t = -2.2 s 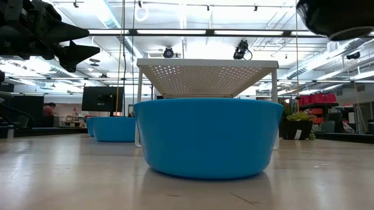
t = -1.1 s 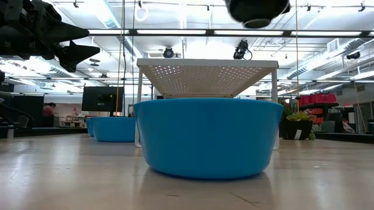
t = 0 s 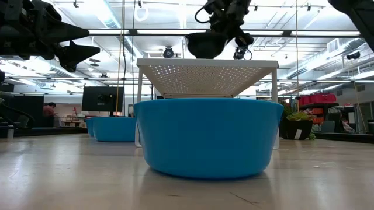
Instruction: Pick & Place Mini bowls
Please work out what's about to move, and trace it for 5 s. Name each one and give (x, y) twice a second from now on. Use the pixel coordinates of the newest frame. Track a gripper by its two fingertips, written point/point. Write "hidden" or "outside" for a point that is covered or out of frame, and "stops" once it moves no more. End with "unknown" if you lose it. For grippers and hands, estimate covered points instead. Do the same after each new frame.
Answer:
small black bowl: (206, 45) (202, 58) hidden hidden hidden hidden hidden hidden hidden hidden hidden
robot's right gripper: (219, 47)/(219, 47) (215, 59)/(215, 59) (215, 65)/(215, 66) (213, 65)/(217, 68) (209, 60)/(214, 63) (220, 47)/(223, 50) (225, 27)/(228, 32) outside/(233, 7) outside outside outside

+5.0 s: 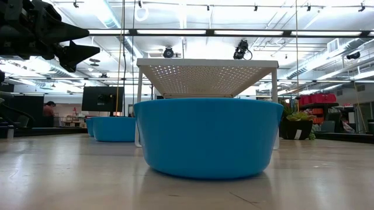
blue plastic bowl: (209, 138) (209, 138) (209, 138) (209, 138) (209, 138) (209, 138) (206, 138) (202, 138) (203, 129) (204, 107) (216, 46)
robot's right gripper: outside outside outside outside outside outside/(269, 5) (300, 97)/(267, 99) (279, 128)/(252, 125) (278, 127)/(264, 126) (280, 101)/(278, 101) (288, 27)/(286, 27)

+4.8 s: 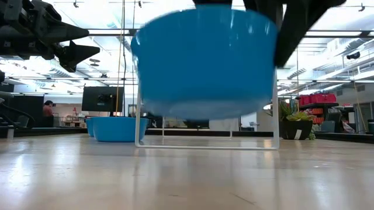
blue plastic bowl: (205, 63) (232, 21) (254, 6) (240, 12) (219, 28) (204, 43) (202, 47) (202, 52) (202, 57) stops
robot's right gripper: (282, 58)/(280, 58) outside outside outside (243, 20)/(242, 20) (227, 39)/(227, 39) (226, 41)/(226, 41) (224, 49)/(224, 49) (223, 58)/(223, 58) (228, 59)/(221, 59) (232, 55)/(218, 56)

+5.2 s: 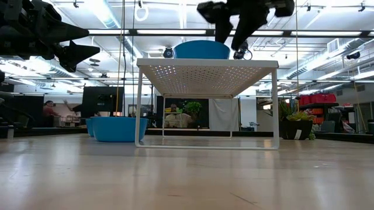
robot's right gripper: (234, 48)/(219, 48) outside/(235, 5) outside outside/(238, 7) (247, 35)/(244, 38) (264, 46)/(262, 49) (272, 44)/(271, 47) (275, 52)/(274, 56) (278, 62)/(278, 66) (281, 71)/(282, 75) (281, 72)/(282, 75)

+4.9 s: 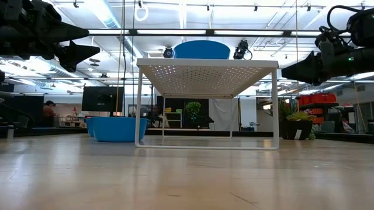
robot's left gripper: (100, 50)/(89, 35) (100, 50)/(89, 35) (99, 49)/(86, 32) (91, 47)/(81, 29) (91, 33)/(84, 13) (61, 56)/(55, 38) (48, 65)/(34, 51) (56, 65)/(28, 51) (42, 62)/(10, 49) (11, 65)/outside outside

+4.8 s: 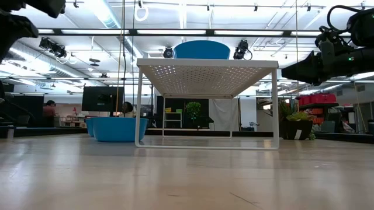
small black bowl: hidden hidden hidden hidden hidden hidden (18, 48) (46, 21) (88, 16) (133, 16) (169, 32)
small black bowl: hidden hidden hidden hidden hidden hidden (18, 48) (46, 21) (88, 16) (133, 16) (169, 32)
robot's left gripper: outside outside outside outside outside outside (5, 63)/(4, 62) (55, 44)/(54, 43) (108, 21)/(107, 20) (136, 30)/(136, 29) (166, 41)/(166, 41)

